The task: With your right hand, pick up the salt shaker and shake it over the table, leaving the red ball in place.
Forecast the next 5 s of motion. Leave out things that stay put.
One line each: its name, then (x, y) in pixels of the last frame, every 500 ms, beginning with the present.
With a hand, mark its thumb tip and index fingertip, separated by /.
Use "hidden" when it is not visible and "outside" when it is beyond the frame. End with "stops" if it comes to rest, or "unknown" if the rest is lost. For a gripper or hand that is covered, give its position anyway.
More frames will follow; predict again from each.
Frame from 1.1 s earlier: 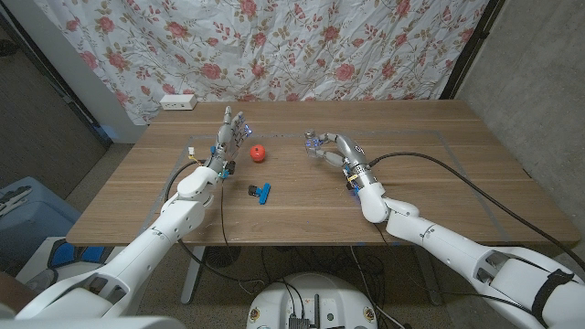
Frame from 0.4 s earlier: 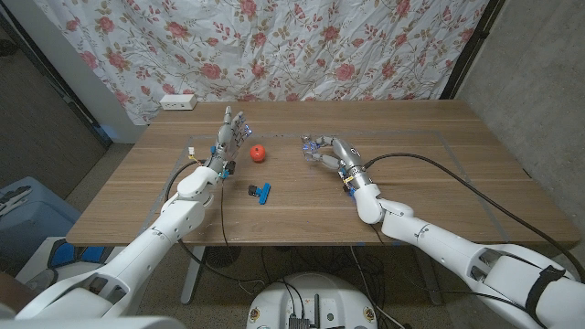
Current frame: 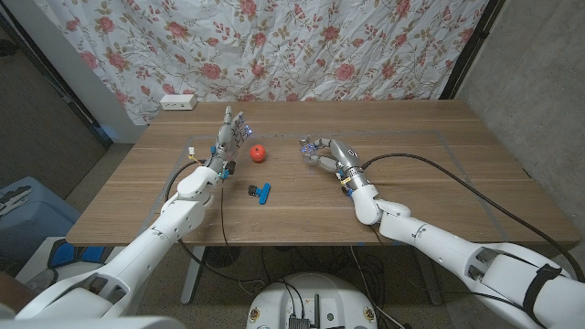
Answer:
robot's right hand: (308, 152) (306, 154) (308, 158) (309, 160) (311, 162) (312, 163) (313, 164) (313, 164) (311, 162) (309, 159) (309, 156)

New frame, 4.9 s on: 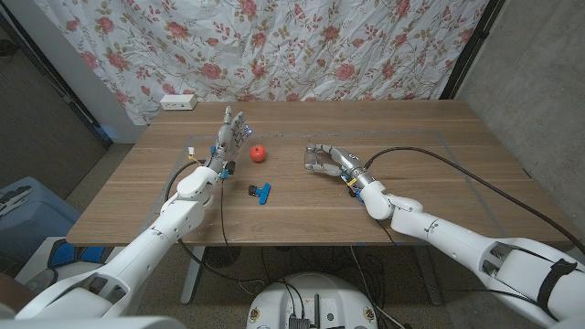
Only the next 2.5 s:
right robot hand: (305, 166)/(308, 149) (303, 161)/(310, 140) (305, 152)/(311, 134) (316, 138)/(322, 127) (327, 125)/(334, 120) (334, 117)/(341, 115)

